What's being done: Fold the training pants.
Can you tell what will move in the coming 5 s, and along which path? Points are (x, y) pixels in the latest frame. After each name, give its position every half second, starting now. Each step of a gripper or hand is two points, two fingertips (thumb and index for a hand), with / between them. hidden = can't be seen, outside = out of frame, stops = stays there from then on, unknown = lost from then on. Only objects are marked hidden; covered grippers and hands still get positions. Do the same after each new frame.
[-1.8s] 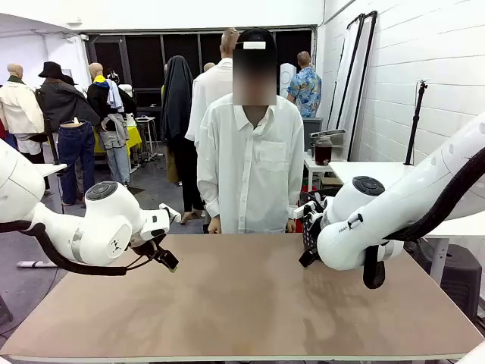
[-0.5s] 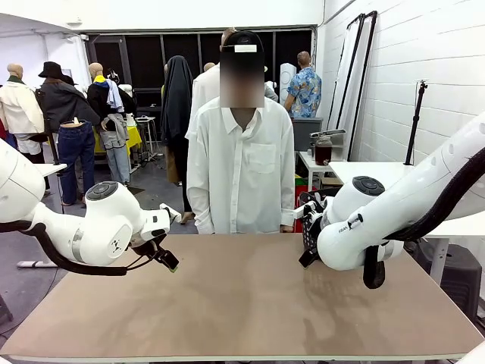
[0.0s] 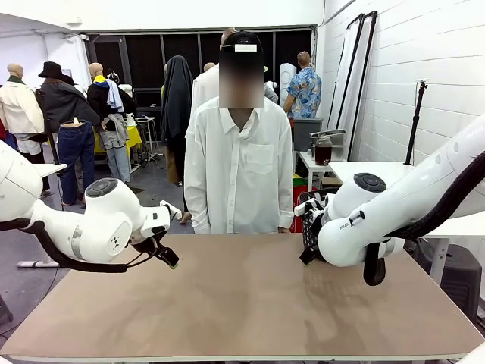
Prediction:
gray training pants: (332, 226) (332, 226) (332, 226) (332, 226) (332, 226) (332, 226) (332, 226) (332, 226) (335, 217) (314, 188) (251, 148)
hand on the left: outside outside outside outside outside (233, 236)/(230, 243) (274, 227)/(274, 233) (315, 218)/(317, 223) (338, 199)/(341, 204) (309, 157)/(311, 159) (244, 100)/(240, 98)
hand on the right: (280, 234)/(283, 241) (280, 234)/(283, 241) (282, 234)/(285, 241) (289, 233)/(293, 240) (290, 234)/(294, 241) (294, 233)/(297, 240) (293, 232)/(296, 240) (292, 232)/(295, 239) (291, 231)/(294, 238) (291, 221)/(292, 230) (288, 200)/(284, 215)
robot's left gripper: (174, 267)/(155, 255) (173, 250)/(152, 239) (172, 229)/(150, 218) (171, 219)/(148, 206) (167, 215)/(144, 203) stops
robot's right gripper: (324, 250)/(304, 263) (328, 233)/(307, 244) (330, 211)/(309, 223) (334, 195)/(313, 208) stops

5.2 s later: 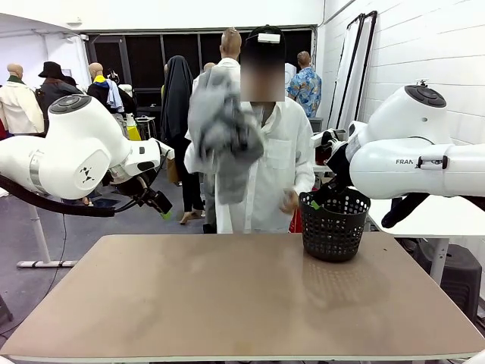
gray training pants: (226, 131) (227, 154) (228, 177) (235, 192) (239, 204) (239, 213) (245, 229) (246, 237) (240, 217) (233, 148) (232, 148)
hand on the left: (217, 77)/(212, 73) (216, 110)/(211, 108) (215, 144)/(209, 142) (221, 147)/(214, 149) (230, 134)/(229, 144) (224, 134)/(225, 145) (209, 160)/(211, 168) (210, 184)/(211, 193) (203, 158)/(203, 166) (192, 44)/(190, 55) (193, 27)/(192, 39)
hand on the right: (286, 192)/(281, 209) (271, 172)/(267, 185) (256, 152)/(253, 161) (242, 135)/(240, 141) (243, 128)/(238, 134) (265, 164)/(259, 172) (277, 172)/(269, 179) (274, 182)/(268, 191) (273, 155)/(269, 163) (287, 51)/(279, 61) (290, 44)/(282, 53)

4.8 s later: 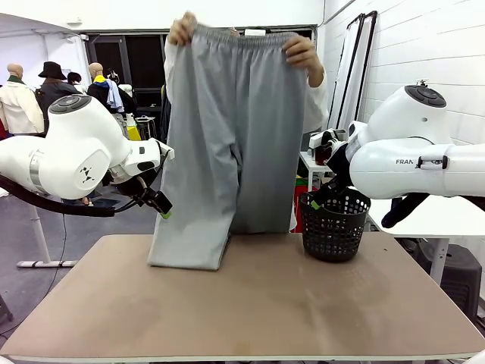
gray training pants: (231, 144) (235, 153) (237, 163) (238, 174) (239, 186) (243, 167) (247, 148) (250, 141) (250, 149) (250, 158) (246, 170)
hand on the left: (195, 22)/(192, 33) (190, 34)/(190, 49) (190, 48)/(193, 66) (212, 72)/(212, 83) (233, 96)/(232, 101) (237, 60)/(237, 66) (242, 24)/(241, 32) (243, 9)/(243, 18) (240, 26)/(239, 35) (238, 42)/(236, 52) (235, 67)/(238, 77)
hand on the right: (292, 38)/(283, 48) (288, 54)/(280, 62) (283, 70)/(276, 76) (271, 84)/(264, 89) (259, 98)/(252, 103) (270, 64)/(262, 70) (280, 31)/(273, 37) (285, 17)/(277, 24) (281, 33)/(273, 42) (277, 49)/(269, 59) (267, 73)/(260, 82)

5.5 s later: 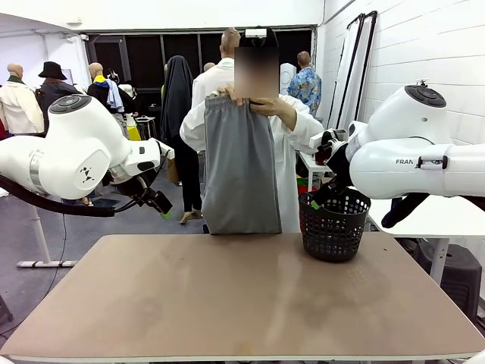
gray training pants: (242, 184) (244, 186) (242, 185) (238, 180) (234, 175) (235, 180) (239, 189) (241, 192) stops
hand on the left: (233, 93)/(241, 104) (244, 102)/(242, 114) (247, 102)/(245, 110) (245, 97)/(242, 107) (243, 93)/(239, 104) (245, 101)/(241, 114) (252, 116)/(247, 130) (256, 121)/(250, 135) (257, 122)/(251, 136) stops
hand on the right: (256, 99)/(250, 106) (253, 101)/(253, 111) (278, 98)/(273, 108) (284, 146)/(283, 155) (291, 193)/(293, 201) outside outside outside outside outside outside
robot's left gripper: (167, 216)/(144, 204) (167, 216)/(144, 204) (167, 216)/(144, 204) (167, 216)/(144, 204) (167, 216)/(144, 204) (167, 216)/(144, 204) (158, 222)/(142, 205) (150, 230)/(141, 210) (151, 239)/(143, 220) (151, 237)/(143, 218) (158, 234)/(152, 215)
robot's right gripper: (336, 192)/(315, 205) (336, 192)/(315, 205) (336, 192)/(315, 205) (336, 192)/(315, 205) (336, 192)/(315, 205) (336, 192)/(315, 205) (336, 192)/(320, 210) (333, 195)/(325, 216) (332, 202)/(325, 223) (330, 198)/(324, 220) (317, 193)/(313, 215)

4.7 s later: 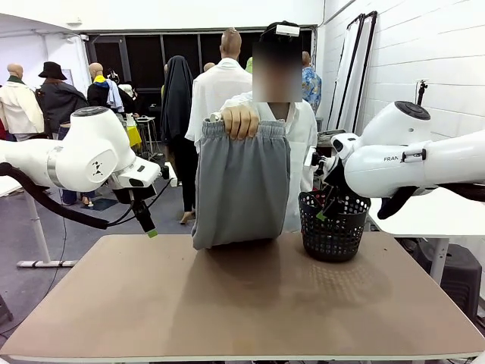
hand on the left: (258, 123)/(252, 136) (258, 126)/(253, 140) (262, 125)/(257, 139) (262, 127)/(256, 140) (263, 127)/(257, 142) stops
robot's left gripper: (153, 235)/(146, 216) (163, 236)/(158, 218) (172, 238)/(171, 220) (176, 236)/(177, 218) (180, 231)/(182, 212) (187, 226)/(191, 206) (194, 218)/(197, 197) (200, 212)/(201, 191) (208, 206)/(209, 185) (212, 199)/(214, 178) (216, 189)/(216, 171)
robot's right gripper: (325, 194)/(319, 216) (314, 195)/(311, 218) (306, 192)/(305, 215) (305, 190)/(303, 212) (301, 185)/(300, 207) (292, 189)/(294, 210) (288, 188)/(290, 209) (284, 187)/(287, 208) (281, 184)/(284, 206) (273, 177)/(276, 199) (273, 173)/(277, 196)

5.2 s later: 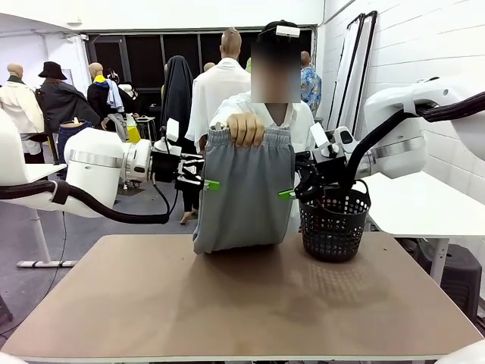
hand on the left: (262, 131)/(257, 146) (263, 131)/(257, 145) (263, 131)/(258, 145) (264, 130)/(258, 145) (263, 130)/(257, 144) (264, 129)/(258, 143) (264, 131)/(259, 146) (262, 132)/(258, 137) (260, 133)/(256, 125) (259, 134)/(255, 118) outside
robot's left gripper: (219, 187)/(219, 169) (221, 185)/(221, 169) (224, 179)/(224, 164) (229, 178)/(230, 166) (233, 175)/(234, 169) stops
robot's right gripper: (273, 172)/(279, 195) (274, 167)/(282, 188) (271, 160)/(278, 179) (269, 164)/(275, 178) (266, 164)/(269, 170) stops

